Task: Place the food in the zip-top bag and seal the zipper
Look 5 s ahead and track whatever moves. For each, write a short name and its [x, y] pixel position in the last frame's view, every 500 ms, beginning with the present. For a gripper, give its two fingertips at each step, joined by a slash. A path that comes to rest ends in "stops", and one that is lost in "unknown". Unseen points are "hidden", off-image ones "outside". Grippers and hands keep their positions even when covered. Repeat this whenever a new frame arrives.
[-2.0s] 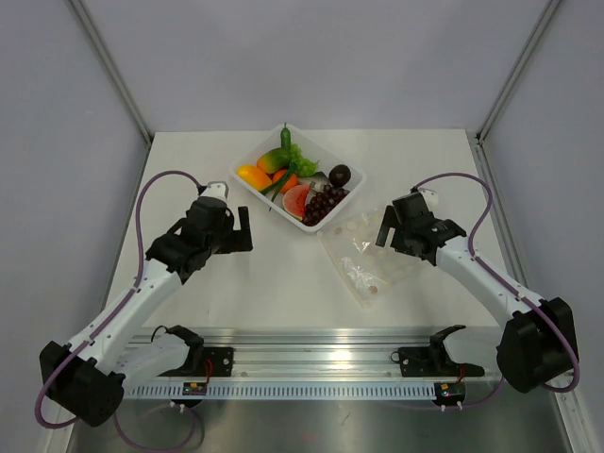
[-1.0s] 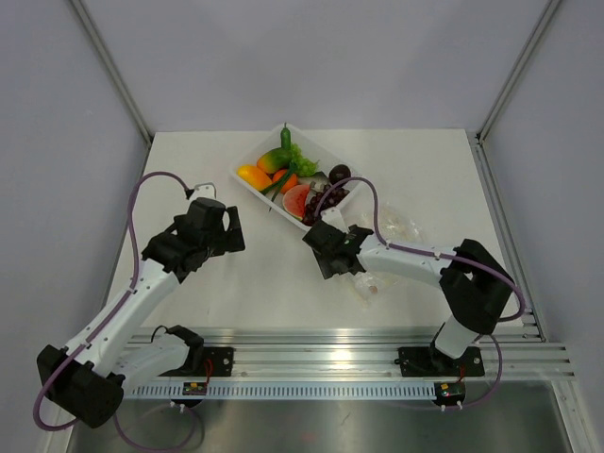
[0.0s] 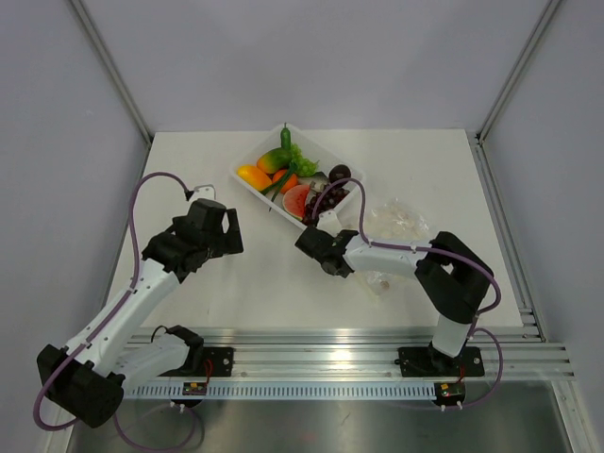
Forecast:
clear zip-top bag: [384, 248] [385, 248] [386, 248] [387, 246] [388, 245] [390, 248] [387, 251] [385, 255] [386, 258] [390, 262] [394, 269]
robot's left gripper: [200, 246]/[235, 241] [221, 248]/[254, 244] [226, 253]/[257, 248] [226, 253]/[258, 248] [226, 253]/[258, 248] [231, 254]/[263, 249] [258, 259]/[284, 254] [298, 263]/[317, 255] [287, 258]/[306, 249] [262, 256]/[282, 246] [261, 258]/[282, 248]
robot's right gripper: [348, 262]/[348, 262] [347, 247]/[347, 247] [345, 269]/[361, 263] [350, 262]/[361, 257] [355, 260]/[355, 260] [354, 255]/[354, 255] [351, 254]/[351, 254] [347, 249]/[347, 249] [339, 267]/[356, 264] [340, 274]/[352, 272] [346, 272]/[346, 272]

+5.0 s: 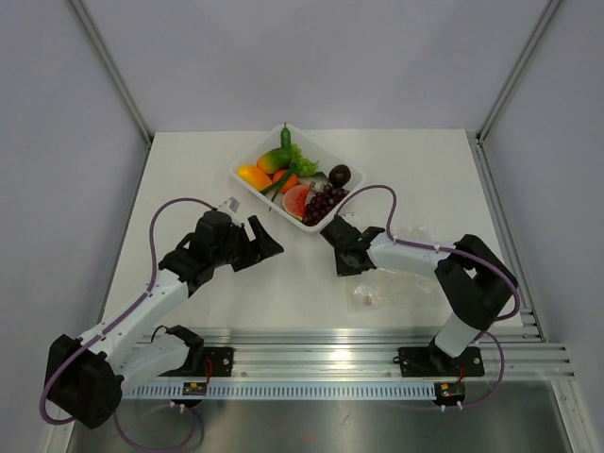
clear zip-top bag: [394, 269] [395, 269] [395, 269] [396, 268] [397, 266] [398, 265] [395, 263] [388, 261] [384, 260] [384, 259] [382, 256]
robot's left gripper: [261, 258]/[282, 248] [262, 259]/[283, 249] [262, 259]/[284, 249] [262, 259]/[284, 250] [262, 259]/[284, 250] [262, 260]/[284, 251] [267, 262]/[288, 253] [313, 255]/[331, 249] [327, 262]/[343, 257] [340, 257]/[340, 257] [333, 260]/[333, 260]
robot's right gripper: [346, 271]/[346, 271] [349, 264]/[370, 261] [348, 266]/[370, 261] [354, 270]/[373, 265] [360, 268]/[369, 266] [367, 271]/[367, 271] [359, 258]/[359, 258] [348, 254]/[348, 254] [348, 252]/[348, 252] [357, 249]/[357, 249] [370, 246]/[371, 246]

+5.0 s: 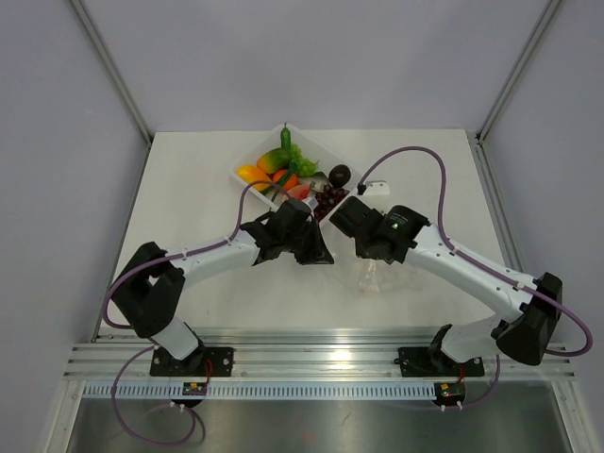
clear zip-top bag: [382, 256] [379, 255] [380, 250] [401, 243] [391, 252] [388, 252] stops
robot's left gripper: [333, 260]/[333, 260] [333, 256]/[333, 256] [334, 254]/[334, 254] [353, 243]/[353, 243] [343, 248]/[343, 248] [327, 230]/[345, 238] [284, 185]/[304, 187] [281, 168]/[300, 174] [286, 170]/[299, 176] [289, 173]/[289, 173] [292, 150]/[292, 151]
robot's right gripper: [370, 246]/[371, 246] [357, 246]/[373, 245] [375, 241]/[375, 241] [392, 218]/[392, 218] [392, 237]/[392, 237] [382, 231]/[382, 231] [380, 229]/[380, 229] stops

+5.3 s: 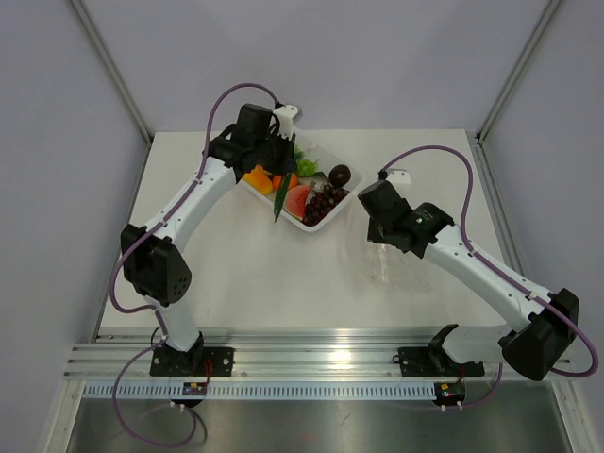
green onion: [283, 186] [283, 211] [294, 231] [318, 238] [332, 242] [332, 254] [330, 260] [331, 261] [332, 260] [341, 250] [346, 248]
robot's left gripper: [295, 168]/[296, 168] [291, 197]/[292, 197] [301, 226]/[301, 227] [328, 220]/[329, 220] [344, 219]/[345, 219] [338, 218]/[354, 211] [300, 257]/[317, 256] [301, 269]/[316, 274] [316, 280]/[319, 281] [329, 270]/[329, 270] [340, 267]/[340, 267]
robot's right gripper: [378, 231]/[378, 231] [375, 227]/[375, 227] [370, 227]/[370, 227] [368, 226]/[368, 226] [360, 231]/[360, 231] [360, 234]/[360, 234] [362, 234]/[362, 234] [363, 234]/[363, 234] [362, 234]/[362, 234] [360, 237]/[360, 237] [351, 243]/[351, 243]

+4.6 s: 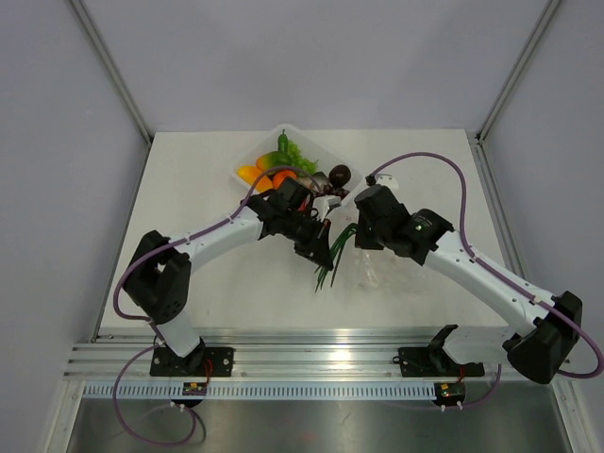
clear zip-top bag: [379, 254] [378, 256] [376, 258] [370, 266] [364, 274] [361, 277] [361, 275] [363, 270] [372, 265] [377, 263] [377, 263]
green onion: [343, 247] [347, 248] [346, 241] [347, 241] [344, 246] [339, 254] [336, 255] [337, 252] [348, 253] [355, 257] [355, 257]
robot's left gripper: [333, 268]/[333, 268] [342, 265]/[342, 265] [342, 249]/[342, 249] [347, 243]/[347, 243] [351, 254]/[353, 253] [329, 256]/[344, 253] [317, 261]/[328, 262] [298, 266]/[313, 269] [282, 184]/[308, 187] [309, 173]/[334, 174] [322, 178]/[345, 176]
robot's right gripper: [358, 238]/[358, 238] [349, 244]/[349, 244] [346, 245]/[346, 245] [341, 247]/[341, 247] [338, 247]/[338, 247] [337, 255]/[337, 255] [336, 251]/[336, 251] [339, 248]/[339, 248] [358, 246]/[358, 246] [365, 249]/[365, 249] [365, 249]/[365, 249]

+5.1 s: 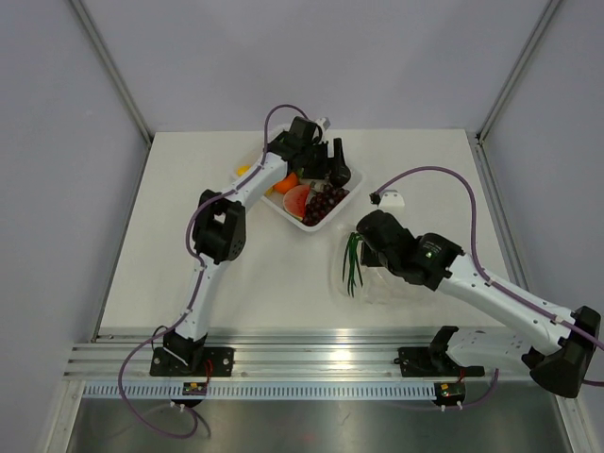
clear zip-top bag: [377, 263] [377, 263] [377, 263] [367, 255] [358, 251] stops
green onion: [355, 258] [355, 259] [354, 259] [343, 239] [334, 237] [330, 237] [328, 236] [325, 236] [325, 238] [328, 241] [330, 243]
dark purple plum: [340, 176] [340, 176] [337, 177] [318, 159] [312, 212] [325, 242] [345, 256] [371, 276] [374, 277] [376, 279] [381, 278]
robot's left gripper: [325, 177]/[348, 174] [330, 175]/[349, 172] [330, 176]/[345, 174] [310, 156]/[327, 157] [308, 213]/[323, 217] [320, 234]/[334, 237] [318, 243]/[341, 248] [295, 237]/[304, 241] [261, 174]/[287, 176] [259, 156]/[283, 169] [270, 153]/[290, 169]
robot's right gripper: [364, 249]/[364, 249] [364, 249]/[364, 249] [363, 249]/[363, 249] [352, 231]/[352, 231] [345, 226]/[345, 226] [338, 224]/[338, 224] [337, 224]/[337, 224] [337, 224]/[337, 224] [340, 225]/[340, 225] [343, 228]/[343, 228] [343, 230]/[343, 230]

